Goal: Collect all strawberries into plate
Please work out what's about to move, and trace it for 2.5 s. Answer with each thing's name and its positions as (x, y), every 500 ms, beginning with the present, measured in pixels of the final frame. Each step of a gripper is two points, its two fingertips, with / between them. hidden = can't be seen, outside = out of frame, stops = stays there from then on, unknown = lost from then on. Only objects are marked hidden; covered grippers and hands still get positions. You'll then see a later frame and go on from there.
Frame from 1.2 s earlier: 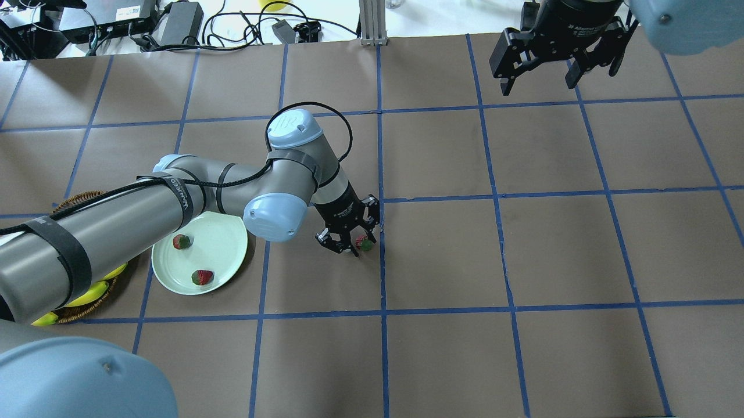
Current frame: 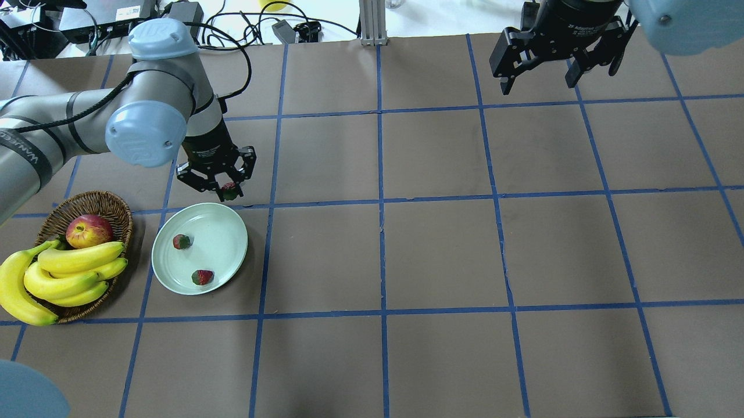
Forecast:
red strawberry with green top: (230, 189) (203, 230) (198, 244) stops
robot's left gripper: (225, 199)/(240, 195) (191, 237)/(206, 233) (172, 234)/(212, 222) (183, 172)/(230, 160) (188, 145)/(242, 137) (159, 147)/(218, 147)

